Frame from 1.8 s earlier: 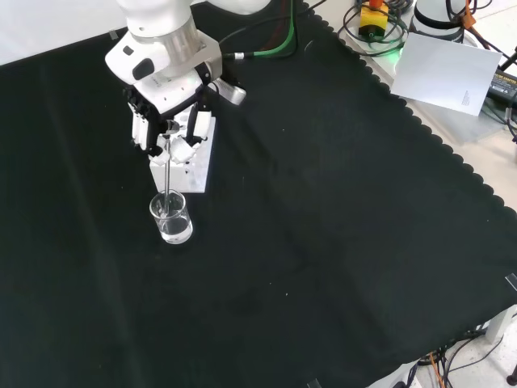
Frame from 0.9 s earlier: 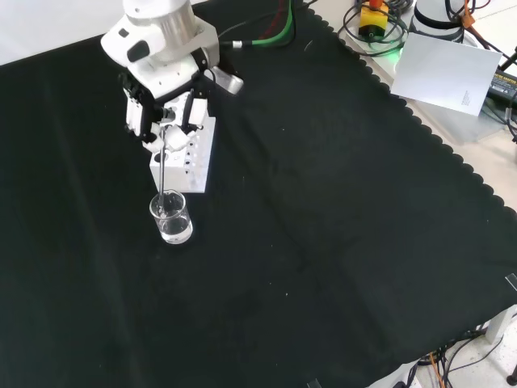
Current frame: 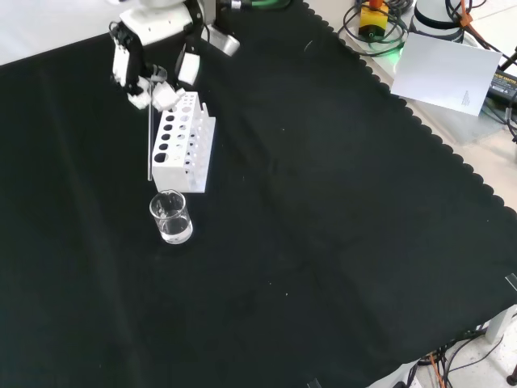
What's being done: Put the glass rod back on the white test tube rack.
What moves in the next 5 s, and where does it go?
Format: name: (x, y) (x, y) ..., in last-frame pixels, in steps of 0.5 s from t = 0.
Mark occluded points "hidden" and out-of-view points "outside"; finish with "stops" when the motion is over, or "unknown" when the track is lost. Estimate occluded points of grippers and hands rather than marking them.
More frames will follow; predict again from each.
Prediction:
glass rod: (150, 132) (136, 107) (132, 95) (132, 86) (137, 80) (142, 75) (149, 72) (157, 76) (163, 81) (164, 89) (161, 99)
robot's hand: (144, 115) (125, 89) (116, 75) (116, 65) (122, 58) (129, 51) (136, 49) (146, 51) (153, 57) (154, 69) (151, 80)

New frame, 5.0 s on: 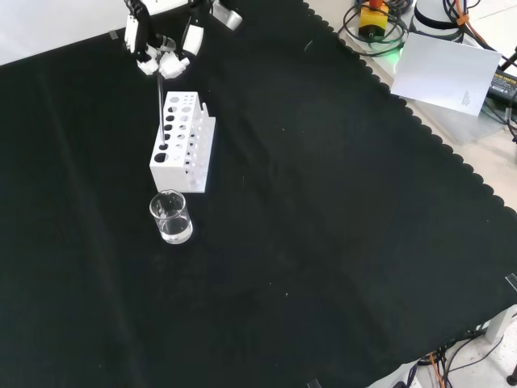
glass rod: (161, 99) (160, 96) (161, 97) (162, 98) (161, 102) (160, 109) (158, 117) (157, 122) (156, 126) (154, 124) (153, 122)
robot's hand: (151, 80) (149, 77) (149, 76) (151, 80) (151, 85) (148, 93) (145, 100) (142, 104) (141, 110) (138, 110) (136, 106)

